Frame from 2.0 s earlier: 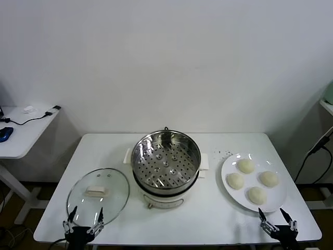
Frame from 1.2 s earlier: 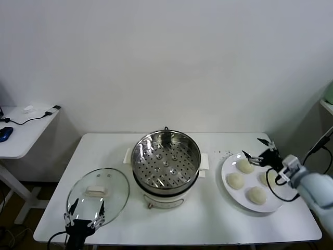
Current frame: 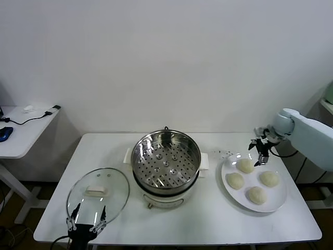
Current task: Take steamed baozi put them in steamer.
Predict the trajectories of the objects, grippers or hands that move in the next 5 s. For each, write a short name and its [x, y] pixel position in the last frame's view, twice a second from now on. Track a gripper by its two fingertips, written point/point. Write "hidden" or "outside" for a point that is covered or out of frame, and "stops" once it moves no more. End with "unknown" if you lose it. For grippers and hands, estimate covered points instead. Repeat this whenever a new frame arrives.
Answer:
white baozi: [246, 166] [246, 166] [245, 166] [244, 162] [215, 133] [185, 138] [170, 146] [165, 148] stops
robot's left gripper: [80, 202]/[104, 204] [79, 204]/[104, 206] [80, 205]/[104, 207] [80, 204]/[105, 206] [83, 201]/[107, 204] [81, 199]/[106, 201] [81, 198]/[106, 200] [80, 197]/[105, 199] stops
robot's right gripper: [250, 153]/[255, 170] [246, 158]/[251, 174] [245, 159]/[248, 174] [245, 154]/[249, 167] [204, 124]/[215, 137] [171, 141]/[187, 146] [161, 147]/[177, 149] [158, 148]/[173, 150] [157, 145]/[176, 148] [190, 124]/[206, 136] [234, 152]/[243, 170]

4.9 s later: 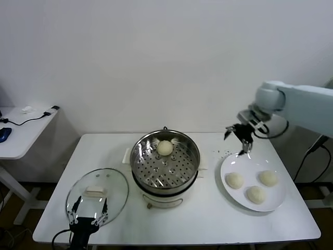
white baozi: [235, 181] [235, 181] [235, 180] [234, 180] [211, 162] [187, 144] [161, 154] [150, 161] stops
robot's right gripper: [230, 146]/[241, 164] [241, 167]/[246, 186] [236, 173]/[239, 191] [234, 175]/[237, 189] [230, 150]/[233, 164] [186, 135]/[188, 151] [158, 152]/[160, 167] [149, 156]/[150, 170] [148, 149]/[150, 168] [197, 126]/[205, 145] [253, 157]/[263, 176]

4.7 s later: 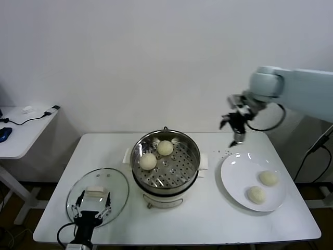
white baozi: [257, 195] [257, 195] [257, 195] [256, 194] [252, 192] [222, 186] [192, 179] [168, 175] [165, 178] [163, 181] [163, 181]
robot's right gripper: [229, 134]/[238, 153] [259, 169]/[268, 189] [261, 184]/[268, 204] [255, 185]/[261, 204] [253, 187]/[257, 198] [223, 130]/[229, 140] [172, 151]/[184, 157] [162, 177]/[175, 178] [156, 184]/[173, 185] [155, 167]/[177, 170] [218, 124]/[234, 138]

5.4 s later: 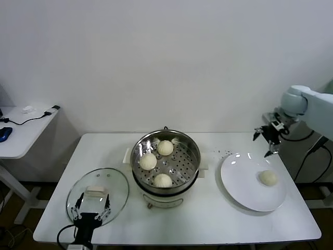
white baozi: [269, 179] [269, 179] [268, 178] [265, 172] [240, 149] [191, 143] [184, 155] [184, 158] [184, 160] stops
robot's left gripper: [83, 191]/[107, 192] [82, 194]/[107, 195] [82, 194]/[107, 195] [83, 194]/[107, 195] [84, 193]/[109, 194] [85, 191]/[109, 192] [84, 190]/[108, 191] [83, 190]/[108, 191] [82, 190]/[107, 190] [78, 182]/[103, 182] [67, 178]/[93, 178]
robot's right gripper: [256, 143]/[266, 160] [267, 163]/[274, 180] [267, 169]/[273, 186] [269, 172]/[272, 183] [238, 142]/[241, 153] [189, 141]/[192, 153] [186, 151]/[189, 163] [185, 155]/[188, 170] [181, 141]/[183, 160] [200, 95]/[191, 112] [235, 108]/[218, 117]

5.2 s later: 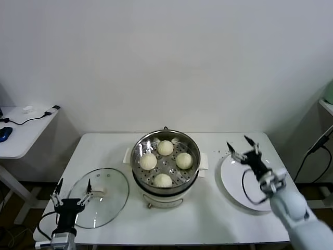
glass lid with white handle: [98, 198] [98, 198] [98, 198] [98, 198] [98, 198] [97, 198] [95, 191] [91, 175] [104, 161] [140, 153] [166, 152]
robot's left gripper: [63, 177]/[89, 177] [59, 181]/[82, 187] [80, 193]/[90, 202] [89, 187]/[95, 197] [90, 178]/[95, 188] [93, 182]/[95, 187] [89, 181]/[89, 182] [65, 158]/[66, 159] [92, 145]/[92, 146] [128, 134]/[129, 135] [159, 132]/[160, 133]
robot's right gripper: [243, 136]/[225, 142] [261, 185]/[241, 187] [271, 192]/[250, 192] [276, 195]/[254, 194] [277, 197]/[255, 196] [275, 198]/[253, 197] [274, 197]/[253, 196] [274, 196]/[252, 195] [270, 195]/[248, 196] [267, 197]/[245, 198] [270, 196]/[248, 196]

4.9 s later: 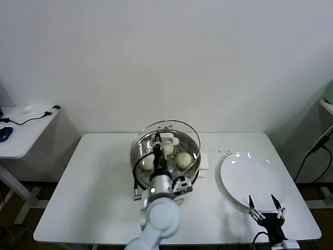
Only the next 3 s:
glass lid with white handle: [165, 151] [167, 157] stops
robot's left gripper: [155, 131]/[155, 132] [163, 137]/[163, 138] [164, 141]/[164, 142] [162, 142]/[162, 143] [162, 140]/[163, 145] [163, 136]/[167, 150] [150, 135]/[163, 149]
robot's right gripper: [269, 196]/[247, 196] [270, 196]/[247, 197] [270, 197]/[247, 197] [267, 197]/[245, 197] [265, 197]/[243, 198] [263, 195]/[241, 197] [265, 188]/[243, 189]

